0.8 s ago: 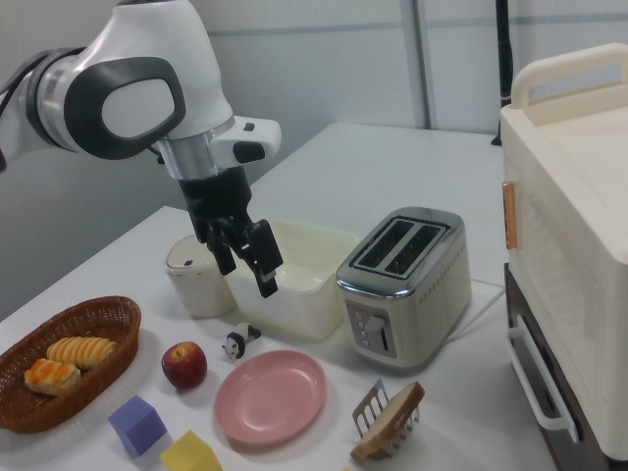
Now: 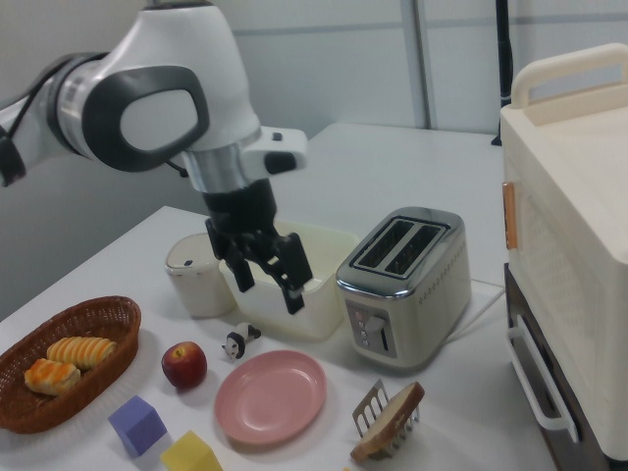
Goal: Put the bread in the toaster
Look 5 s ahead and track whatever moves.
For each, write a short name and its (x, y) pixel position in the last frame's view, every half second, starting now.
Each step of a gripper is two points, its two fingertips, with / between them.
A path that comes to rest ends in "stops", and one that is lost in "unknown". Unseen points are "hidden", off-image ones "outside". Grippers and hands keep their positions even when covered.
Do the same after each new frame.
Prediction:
slice of bread: (389, 423) (389, 423) (389, 423) (389, 423) (388, 425) (388, 428) (389, 421) (392, 391) (391, 316) (382, 257) (367, 209)
metal toast rack: (386, 420) (386, 420) (386, 420) (386, 420) (389, 423) (391, 425) (400, 429) (413, 432) stops
gripper: (296, 308)/(251, 289) (390, 365)/(331, 345) (441, 404)/(382, 385) (438, 421)/(385, 404) (425, 422)/(390, 410) (423, 427)/(393, 417) (407, 413)/(400, 410) (392, 382)/(384, 379) (387, 314)/(379, 312) (388, 208)/(381, 206) (359, 183)/(352, 182)

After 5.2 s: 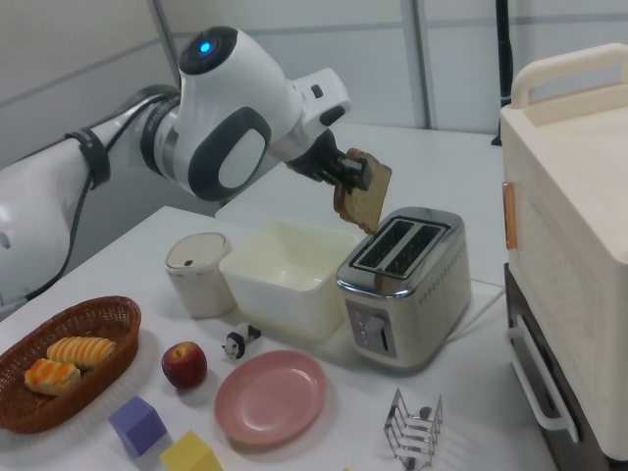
slice of bread: (362, 190) (370, 204) (377, 221) (383, 238) (384, 242) stops
gripper: (355, 189)/(350, 189) (364, 205)/(359, 204) (366, 216)/(361, 215) (372, 232)/(357, 229) (382, 237)/(348, 229) (365, 244)/(325, 231) (364, 271)/(321, 257) (357, 287)/(314, 270) (356, 300)/(313, 281) (333, 315)/(292, 294) (278, 301)/(240, 277)

